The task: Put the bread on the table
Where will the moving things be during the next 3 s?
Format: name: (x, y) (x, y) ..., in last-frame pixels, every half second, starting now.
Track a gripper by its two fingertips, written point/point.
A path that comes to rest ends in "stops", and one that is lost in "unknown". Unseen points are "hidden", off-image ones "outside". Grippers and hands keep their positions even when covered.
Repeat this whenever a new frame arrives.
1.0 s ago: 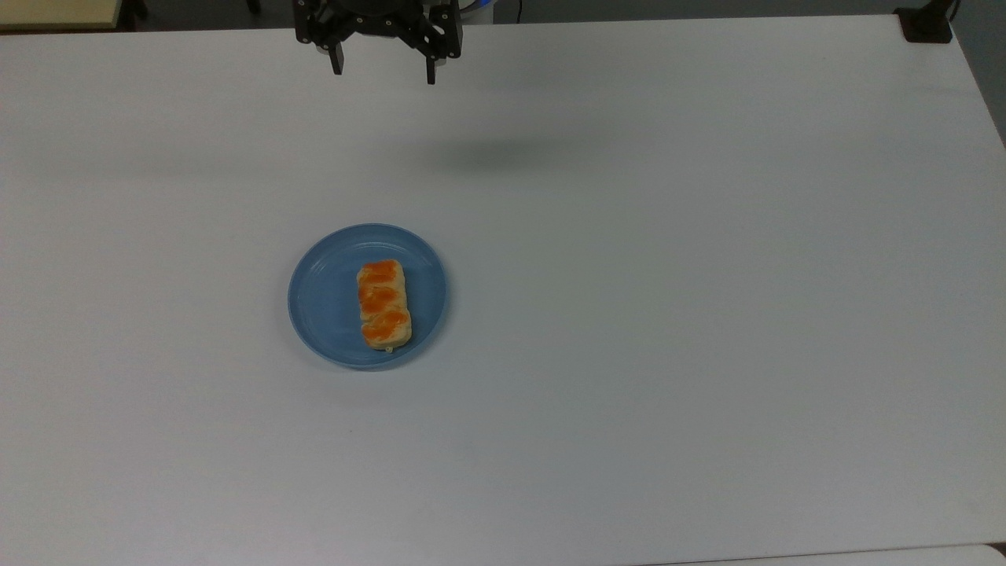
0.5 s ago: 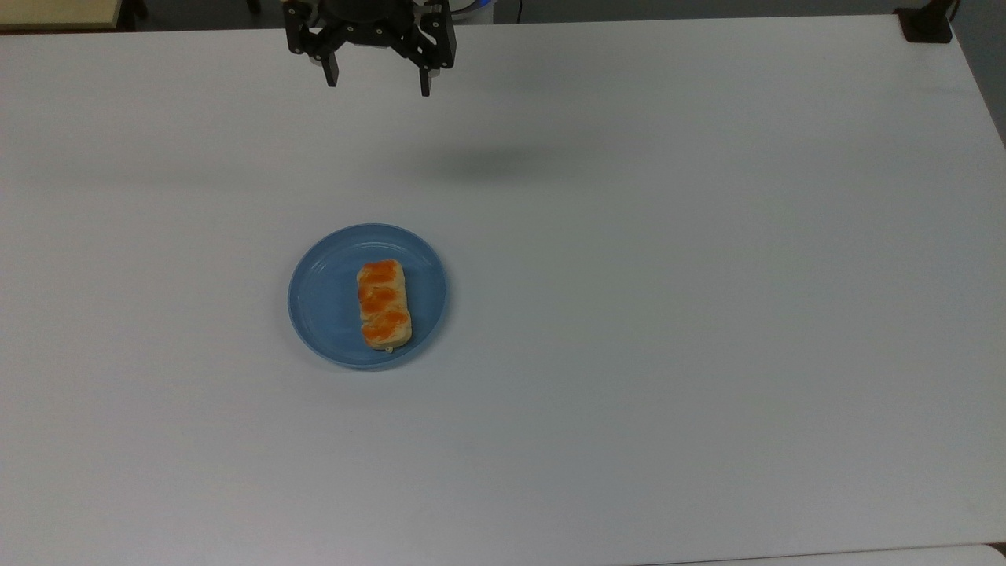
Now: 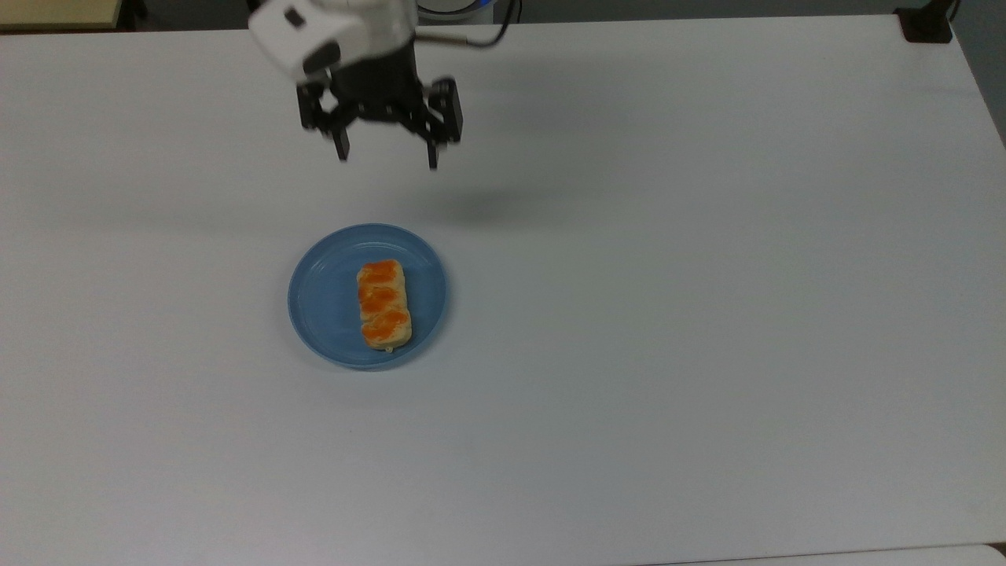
golden bread roll: (383, 305) (383, 305) (380, 303) (363, 274) (352, 157) (346, 130) (345, 129)
gripper: (348, 156)/(430, 164) (355, 277)/(429, 285) (351, 307)/(407, 311) (345, 277)/(377, 278) (341, 148)/(373, 145) (321, 132)/(372, 126) (303, 117)/(371, 112)

